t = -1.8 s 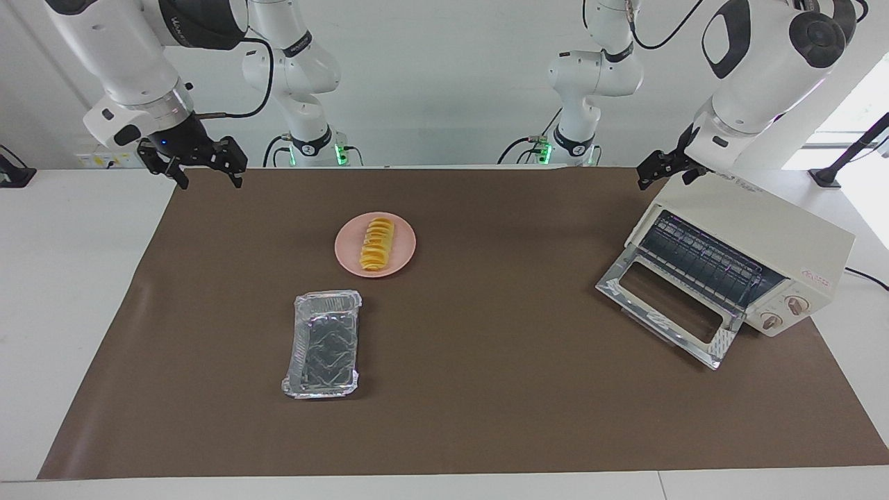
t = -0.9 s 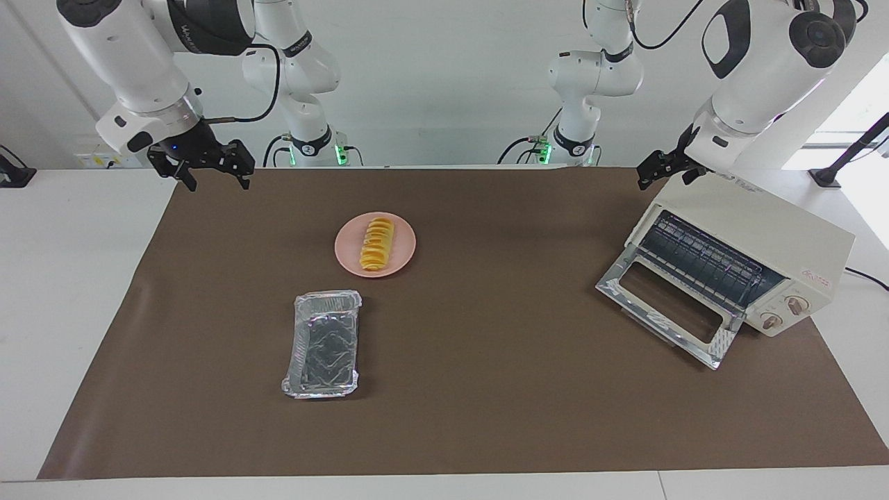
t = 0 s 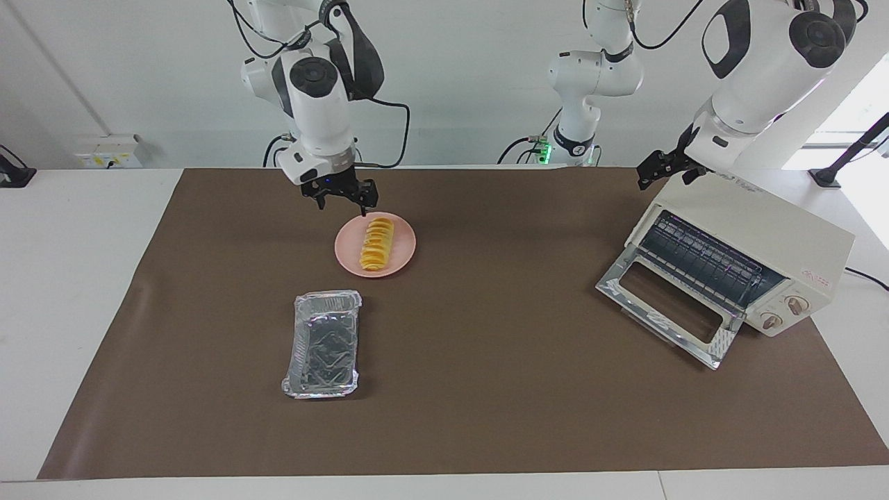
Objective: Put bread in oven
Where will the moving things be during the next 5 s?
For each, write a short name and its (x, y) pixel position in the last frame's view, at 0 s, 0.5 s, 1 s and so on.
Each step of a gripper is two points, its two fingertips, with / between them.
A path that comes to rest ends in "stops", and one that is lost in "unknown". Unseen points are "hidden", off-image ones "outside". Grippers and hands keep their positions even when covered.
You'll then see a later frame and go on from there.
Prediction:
ridged yellow bread loaf: (376, 243) (376, 243) (376, 244) (375, 243) (350, 272) (329, 306) (328, 336) (329, 354) stops
robot's right gripper: (345, 217)/(381, 224) (355, 238)/(388, 244) (360, 248)/(389, 255) (372, 251)/(380, 253) (350, 263)/(359, 265) (325, 312)/(334, 313) (319, 353)/(328, 353) (323, 363)/(333, 364) (309, 357)/(344, 360) (282, 338)/(325, 340) (265, 353)/(308, 351)

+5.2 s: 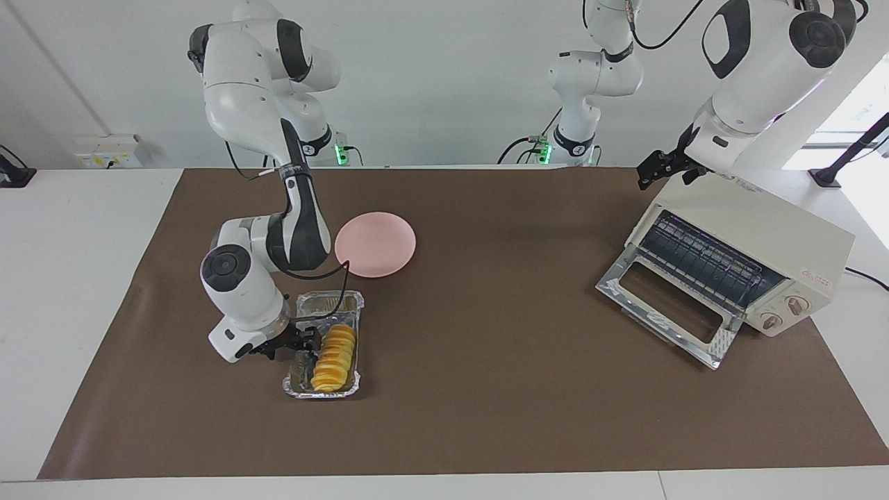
ridged yellow bread loaf: (333, 358) (331, 357) (336, 349) (406, 309) (483, 286) (505, 302) stops
aluminium foil tray: (325, 344) (321, 344) (328, 335) (400, 294) (477, 274) (501, 291) stops
robot's left gripper: (645, 186)/(686, 180) (645, 186)/(686, 180) (645, 186)/(686, 180) (645, 186)/(686, 180) (645, 186)/(686, 180) (645, 186)/(686, 180) (645, 186)/(686, 180) (641, 196)/(684, 191) (555, 232)/(598, 234) (457, 266)/(496, 267) (445, 278)/(478, 278)
robot's right gripper: (272, 355)/(309, 353) (292, 354)/(296, 354) (296, 345)/(297, 344) (373, 298)/(374, 298) (459, 278)/(459, 278) (469, 300)/(470, 300) (461, 300)/(477, 300) (397, 289)/(437, 295) (251, 269)/(298, 265) (182, 249)/(232, 243) (184, 200)/(234, 196)

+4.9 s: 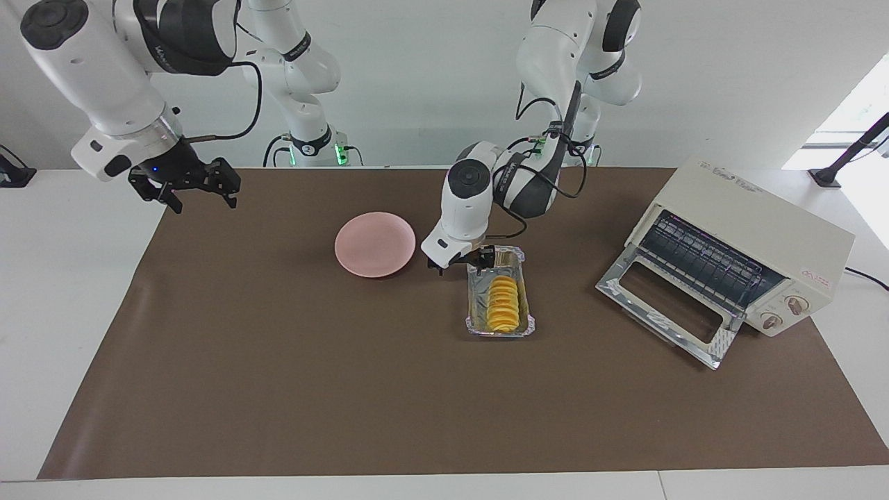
ridged yellow bread loaf: (503, 304) (503, 304) (502, 303) (524, 303) (601, 299) (674, 291) (703, 281) (717, 271) (717, 264) stops
aluminium foil tray: (497, 293) (497, 293) (496, 293) (519, 294) (592, 290) (663, 284) (692, 275) (706, 266) (707, 260) stops
robot's left gripper: (441, 275)/(477, 275) (449, 285)/(476, 284) (458, 290)/(467, 289) (483, 285)/(484, 285) (597, 282)/(597, 282) (638, 285)/(639, 284) (671, 281)/(671, 280) (679, 276)/(680, 275) (677, 270)/(678, 270) (676, 266)/(676, 266) (669, 277)/(683, 259)

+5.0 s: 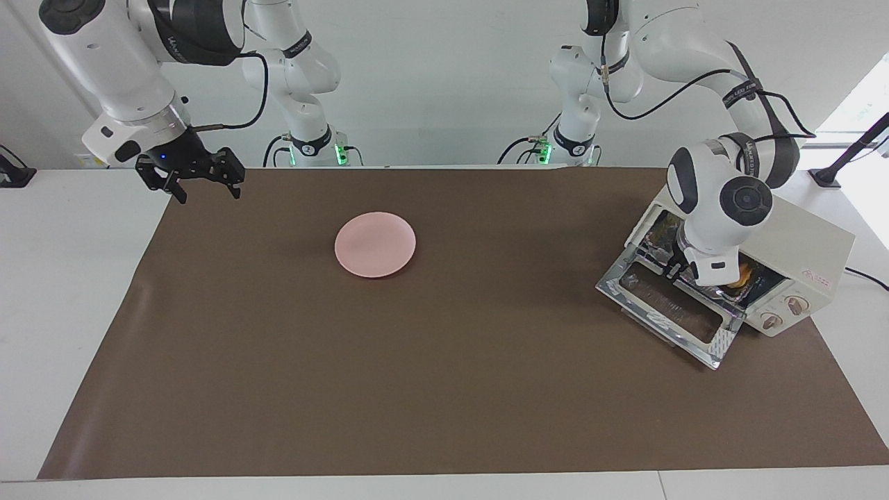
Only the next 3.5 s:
robot's left gripper: (669, 278)/(684, 259) (669, 286)/(700, 260) (666, 241)/(708, 229) (653, 205)/(696, 200) (642, 186)/(686, 183) stops

